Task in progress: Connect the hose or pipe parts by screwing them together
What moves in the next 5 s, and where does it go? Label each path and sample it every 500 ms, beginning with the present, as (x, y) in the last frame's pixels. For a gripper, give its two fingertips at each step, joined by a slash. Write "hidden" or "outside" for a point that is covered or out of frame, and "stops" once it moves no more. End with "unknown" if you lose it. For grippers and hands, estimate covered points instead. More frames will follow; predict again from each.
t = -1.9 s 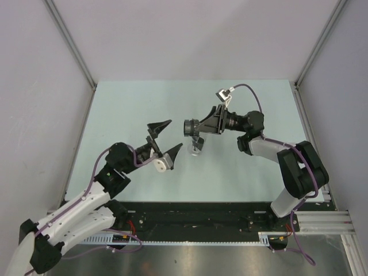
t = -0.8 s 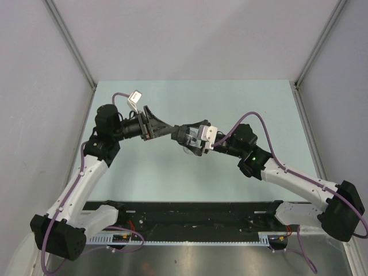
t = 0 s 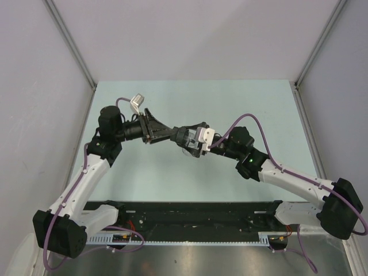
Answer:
clear elbow pipe: (191, 141) (189, 144) (187, 144) (190, 143) (194, 139) (200, 134) (206, 128) (205, 130) (202, 133) (200, 135) (197, 139)
grey threaded coupling nut: (180, 136) (178, 138) (178, 135) (184, 133) (187, 132) (191, 130) (194, 128) (191, 130) (188, 132) stops
robot's left gripper: (172, 135)/(175, 131) (173, 136)/(174, 134) (173, 132)/(173, 132) (179, 134)/(179, 134) (186, 139)/(186, 139) (190, 135)/(194, 145) (168, 125)/(182, 140) (177, 132)/(180, 130) (179, 133)/(179, 130) (180, 132)/(180, 130) (183, 130)/(183, 130)
robot's right gripper: (179, 144)/(184, 128) (178, 145)/(183, 129) (179, 143)/(183, 128) (184, 139)/(187, 127) (192, 136)/(192, 127) (194, 132)/(193, 125) (203, 126)/(204, 116) (191, 140)/(195, 123) (189, 139)/(193, 122) (187, 141)/(191, 124) (188, 137)/(191, 123)

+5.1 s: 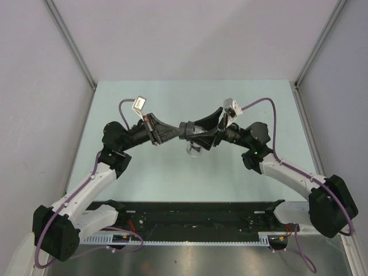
clear elbow pipe: (195, 141) (197, 141) (202, 138) (211, 130) (209, 129) (204, 134) (203, 135) (201, 135) (207, 134) (212, 132) (213, 135)
grey threaded coupling nut: (186, 131) (189, 131) (191, 129) (202, 119) (197, 126) (190, 132) (189, 132) (191, 128) (196, 125) (200, 122) (200, 129)
robot's left gripper: (183, 131)/(183, 131) (186, 138)/(186, 138) (189, 136)/(189, 136) (171, 127)/(184, 145) (175, 125)/(181, 126) (182, 130)/(182, 127) (185, 130)/(185, 130) (187, 128)/(187, 128) (195, 129)/(195, 129) (186, 121)/(196, 135) (174, 122)/(183, 133)
robot's right gripper: (188, 135)/(191, 123) (192, 132)/(192, 128) (194, 126)/(194, 127) (205, 117)/(204, 118) (201, 130)/(204, 116) (192, 139)/(196, 123) (191, 140)/(195, 124) (192, 131)/(196, 120) (200, 122)/(201, 118) (203, 122)/(203, 118) (207, 129)/(210, 116)

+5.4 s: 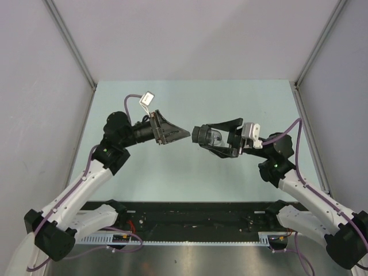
clear elbow pipe: (213, 138) (210, 141) (205, 142) (204, 142) (206, 138) (209, 135) (214, 128) (211, 133) (208, 137) (204, 141) (203, 144)
grey threaded coupling nut: (200, 135) (197, 138) (195, 135) (196, 132) (198, 128) (199, 125) (202, 126) (197, 132) stops
robot's left gripper: (186, 132)/(189, 132) (191, 137)/(191, 135) (192, 134)/(192, 134) (193, 135)/(193, 135) (196, 135)/(196, 135) (190, 121)/(197, 138) (165, 117)/(176, 127) (181, 130)/(183, 128) (187, 133)/(186, 129) (191, 134)/(191, 134) (191, 136)/(191, 136)
robot's right gripper: (201, 143)/(206, 125) (198, 147)/(202, 129) (195, 144)/(199, 127) (198, 134)/(200, 124) (201, 129)/(200, 124) (202, 126)/(202, 122) (207, 129)/(210, 117) (195, 143)/(199, 126) (194, 143)/(198, 126) (194, 143)/(197, 127) (195, 137)/(197, 128)

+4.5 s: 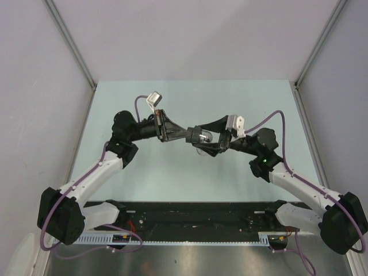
clear elbow pipe: (204, 141) (203, 144) (204, 143) (207, 141) (209, 139) (206, 143) (204, 144) (206, 143) (209, 141) (215, 139) (211, 140)
grey threaded coupling nut: (193, 135) (195, 134) (196, 132) (198, 131) (198, 135) (193, 140) (192, 138) (195, 133) (198, 131) (202, 132) (199, 138)
robot's left gripper: (191, 134)/(191, 134) (191, 136)/(191, 136) (194, 138)/(194, 138) (176, 127)/(186, 144) (176, 122)/(180, 128) (188, 138)/(189, 134) (189, 137)/(189, 137) (192, 139)/(192, 139) (194, 128)/(199, 142) (173, 128)/(185, 140) (187, 135)/(189, 134)
robot's right gripper: (194, 143)/(197, 127) (195, 137)/(197, 128) (197, 133)/(197, 128) (202, 132)/(203, 122) (198, 145)/(200, 128) (194, 149)/(197, 131) (194, 144)/(197, 128) (197, 137)/(197, 127) (200, 133)/(200, 126) (206, 137)/(207, 124) (198, 148)/(201, 131)

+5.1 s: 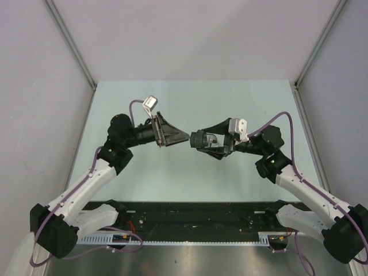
clear elbow pipe: (209, 141) (209, 141) (208, 142) (210, 141) (213, 136) (214, 133) (215, 130) (211, 134) (209, 136) (209, 137) (215, 132)
grey threaded coupling nut: (197, 140) (197, 139) (196, 136) (197, 131) (201, 125) (205, 120) (207, 119) (199, 130) (198, 130) (199, 128) (204, 123)
robot's left gripper: (188, 137)/(189, 135) (192, 141)/(193, 139) (192, 137)/(192, 137) (195, 138)/(195, 138) (199, 132)/(199, 132) (181, 120)/(189, 130) (172, 114)/(183, 123) (189, 128)/(193, 127) (194, 129)/(194, 128) (196, 131)/(196, 131) (202, 130)/(202, 130)
robot's right gripper: (198, 147)/(201, 131) (197, 147)/(200, 130) (195, 143)/(197, 129) (199, 133)/(199, 127) (202, 123)/(203, 122) (204, 121)/(204, 121) (207, 124)/(211, 114) (199, 138)/(203, 121) (197, 140)/(201, 123) (200, 133)/(202, 121) (205, 124)/(205, 118)

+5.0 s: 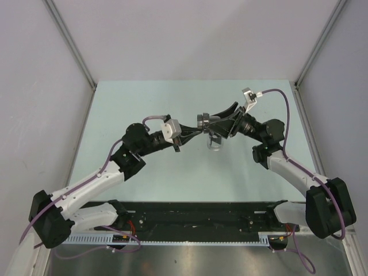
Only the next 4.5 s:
clear elbow pipe: (215, 132) (218, 131) (218, 132) (214, 135) (212, 136) (211, 135) (212, 134) (215, 136) (219, 138) (219, 142)
grey threaded coupling nut: (204, 122) (205, 124) (205, 126) (200, 133) (198, 133) (197, 130) (200, 127) (203, 127) (206, 132) (205, 140)
robot's left gripper: (202, 130)/(202, 130) (186, 117)/(198, 132) (177, 119)/(187, 129) (192, 133)/(193, 134) (193, 136)/(193, 136) (192, 137)/(192, 137) (198, 132)/(198, 132) (182, 117)/(192, 128) (176, 122)/(186, 132) (193, 135)/(194, 137)
robot's right gripper: (204, 125)/(204, 119) (205, 127)/(204, 122) (206, 130)/(209, 117) (199, 143)/(202, 126) (199, 142)/(202, 125) (197, 137)/(199, 124) (201, 126)/(202, 120) (205, 127)/(204, 123) (209, 133)/(211, 121) (204, 146)/(207, 129)

